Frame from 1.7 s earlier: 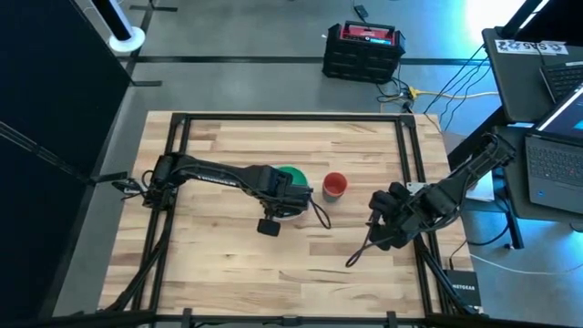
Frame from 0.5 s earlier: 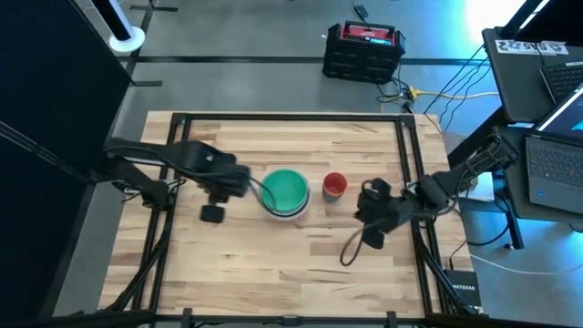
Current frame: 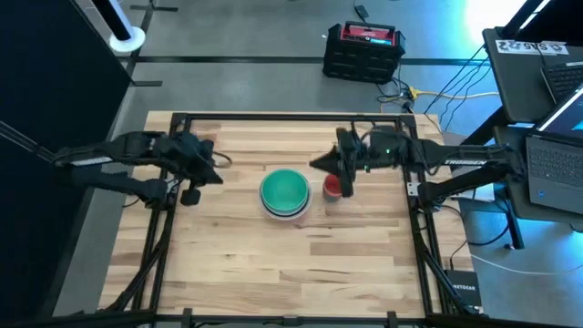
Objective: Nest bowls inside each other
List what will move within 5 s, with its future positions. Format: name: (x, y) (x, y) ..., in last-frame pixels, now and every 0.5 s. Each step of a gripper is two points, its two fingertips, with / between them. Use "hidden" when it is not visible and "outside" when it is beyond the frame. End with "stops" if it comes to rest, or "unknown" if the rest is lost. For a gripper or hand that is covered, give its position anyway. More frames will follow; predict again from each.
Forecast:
robot's left gripper: (224, 182)/(224, 182) (218, 168)/(218, 168) (218, 165)/(218, 165) (228, 173)/(228, 173) stops
robot's right gripper: (311, 167)/(311, 167) (344, 143)/(344, 143) (371, 154)/(371, 154) (366, 163)/(366, 163) (357, 169)/(357, 169) (355, 176)/(355, 176) (354, 179)/(354, 179) (353, 182)/(353, 182) (353, 181)/(353, 181) (360, 184)/(360, 184) (360, 184)/(360, 184)

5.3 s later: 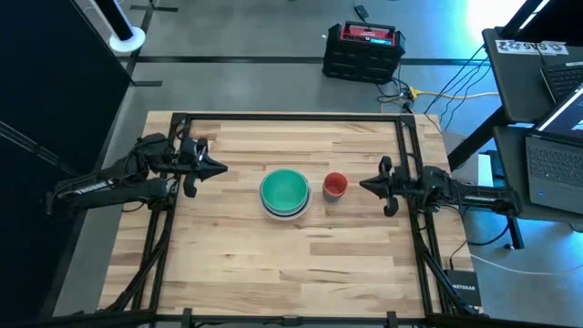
robot's left gripper: (228, 169)/(228, 169) (222, 169)/(222, 169) (209, 163)/(209, 163) (221, 171)/(221, 171) (223, 195)/(223, 195) (225, 189)/(225, 189) (226, 185)/(226, 185) stops

